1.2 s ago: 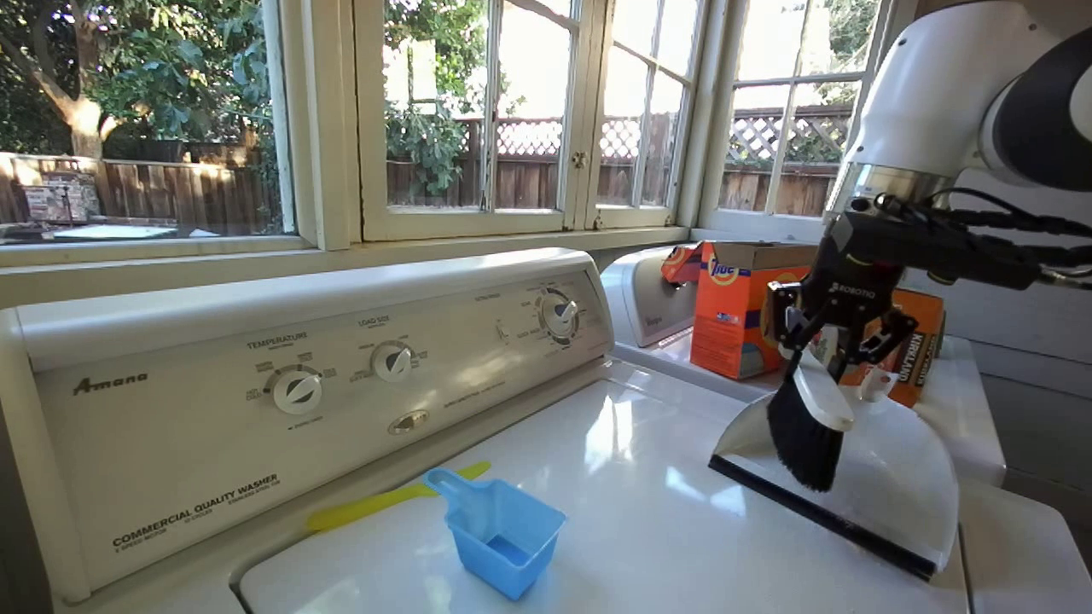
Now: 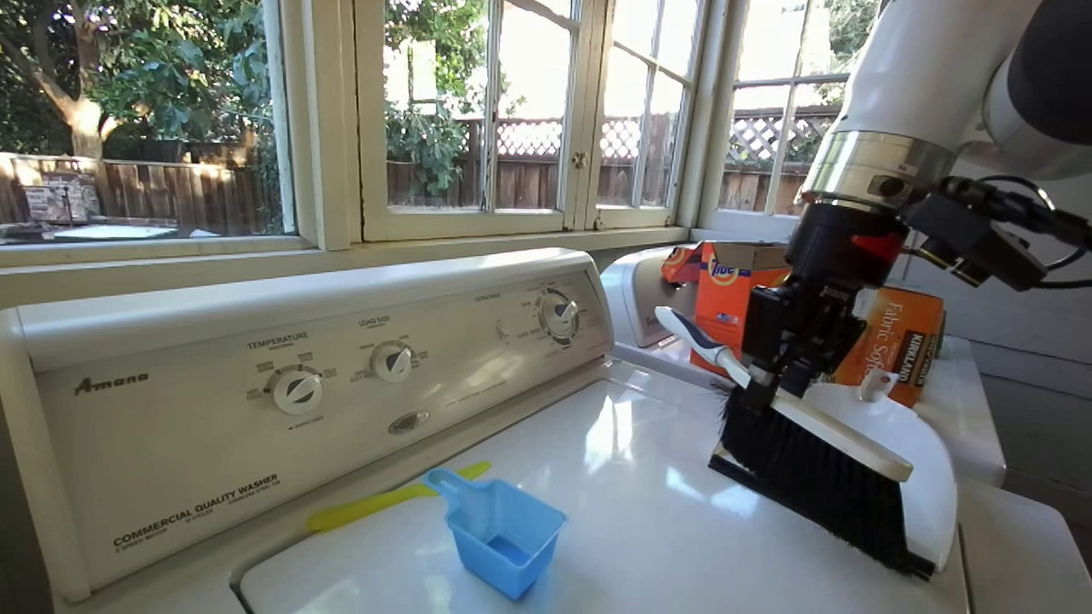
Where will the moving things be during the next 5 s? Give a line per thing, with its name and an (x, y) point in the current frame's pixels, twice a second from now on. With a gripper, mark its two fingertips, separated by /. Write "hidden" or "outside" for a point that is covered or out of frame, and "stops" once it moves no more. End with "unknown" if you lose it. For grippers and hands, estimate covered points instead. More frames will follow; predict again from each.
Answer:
white hand brush with black bristles: (800, 447) (800, 464) (788, 495) (785, 489) (783, 477) (783, 454) (784, 439) (791, 474) (810, 516) (820, 507) (816, 468)
gripper: (779, 411)/(754, 410) (770, 428)/(754, 438) (753, 460)/(739, 475) (753, 464)/(740, 479) (754, 447)/(741, 461) (756, 426)/(744, 440) (755, 399)/(743, 412) (756, 435)/(742, 446) (778, 496)/(765, 511) (797, 486)/(785, 499) (794, 445)/(781, 457)

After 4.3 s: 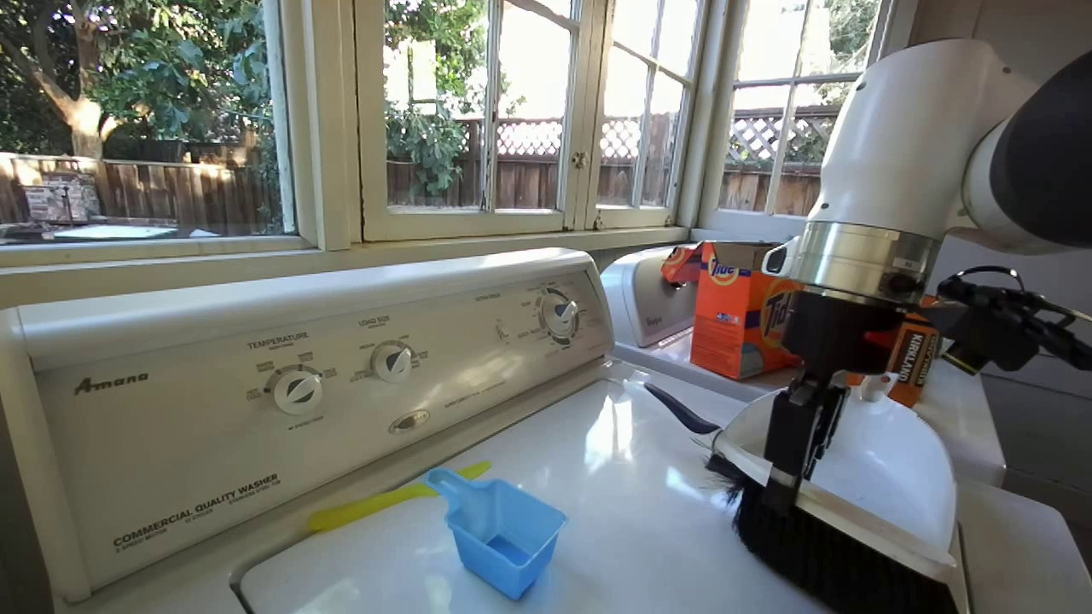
white hand brush with black bristles: (822, 525) (818, 486) (814, 447) (805, 438) (793, 450) (780, 462) (785, 444) (798, 411) (800, 400) (788, 412) (761, 440)
gripper: (789, 494)/(777, 508) (798, 464)/(786, 476) (791, 421)/(779, 433) (789, 392)/(776, 400) (767, 427)/(750, 431) (750, 438)/(734, 443) (764, 418)/(751, 428) (757, 392)/(744, 400) (743, 377)/(730, 384) (723, 393)/(708, 399) (691, 419)/(674, 428)

